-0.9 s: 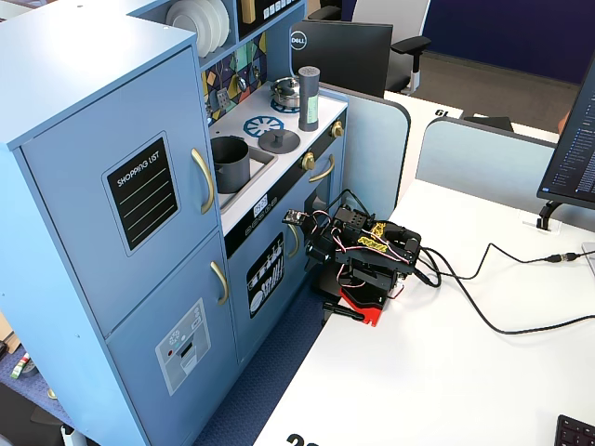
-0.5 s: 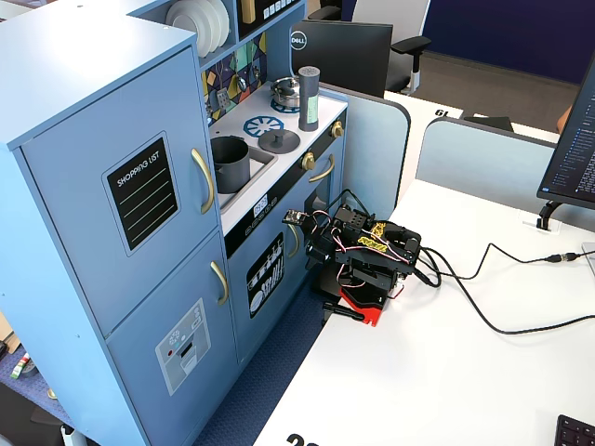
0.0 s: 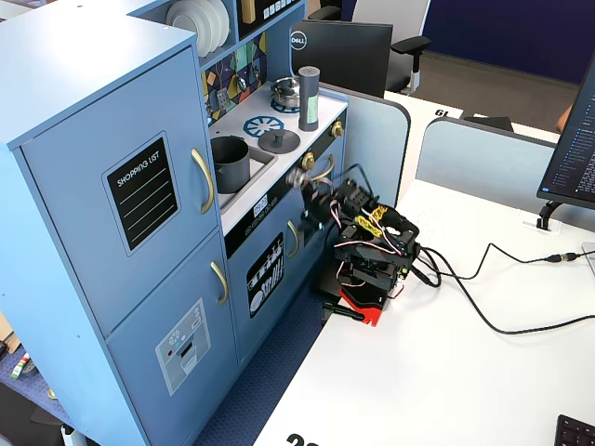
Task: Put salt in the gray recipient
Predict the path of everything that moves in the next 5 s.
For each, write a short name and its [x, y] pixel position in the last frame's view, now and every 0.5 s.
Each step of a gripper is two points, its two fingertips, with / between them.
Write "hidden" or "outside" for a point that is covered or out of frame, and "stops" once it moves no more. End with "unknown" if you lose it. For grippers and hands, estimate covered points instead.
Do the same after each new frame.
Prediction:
gray salt shaker: [309, 98] [309, 98] [309, 98] [308, 98] [307, 98] [295, 93] [261, 92] [229, 114] [213, 119] [208, 114] [208, 116]
black robot gripper: [303, 245]/[307, 243] [299, 192]/[311, 191] [294, 138]/[315, 138] [291, 103]/[316, 103] [288, 97]/[314, 97] [276, 87]/[301, 90] [248, 82]/[265, 95] [217, 95]/[222, 127] [208, 101]/[204, 130] [204, 95]/[201, 126] [204, 97]/[201, 127]

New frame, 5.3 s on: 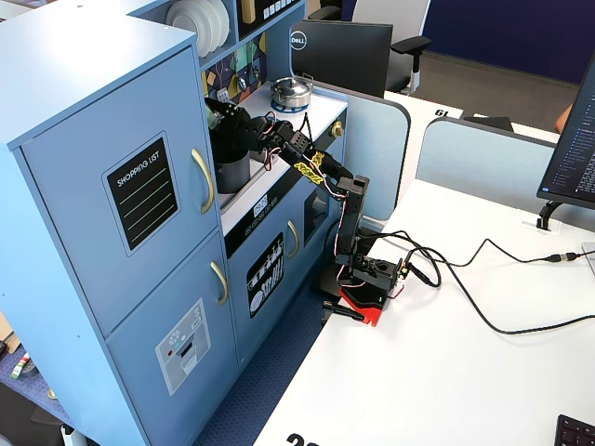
gray salt shaker: [208, 116] [211, 127] [215, 129] [248, 112] [282, 94] [304, 92] [308, 97] stops
black robot gripper: [204, 98]/[201, 127] [205, 111]/[202, 138] [210, 114]/[205, 139] [239, 102]/[246, 118] [268, 89]/[287, 96] [290, 89]/[312, 90] [293, 95]/[315, 95] [292, 97]/[316, 97] [292, 112]/[316, 110] [298, 171]/[309, 170] [299, 243]/[303, 242]

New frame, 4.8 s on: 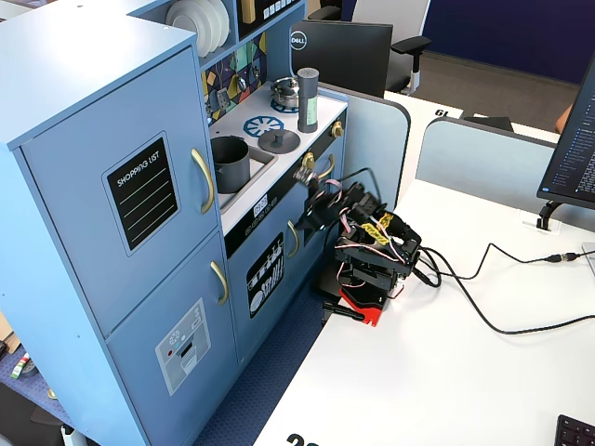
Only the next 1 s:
black robot gripper: [295, 228]/[299, 228] [306, 265]/[310, 264] [306, 265]/[310, 264]

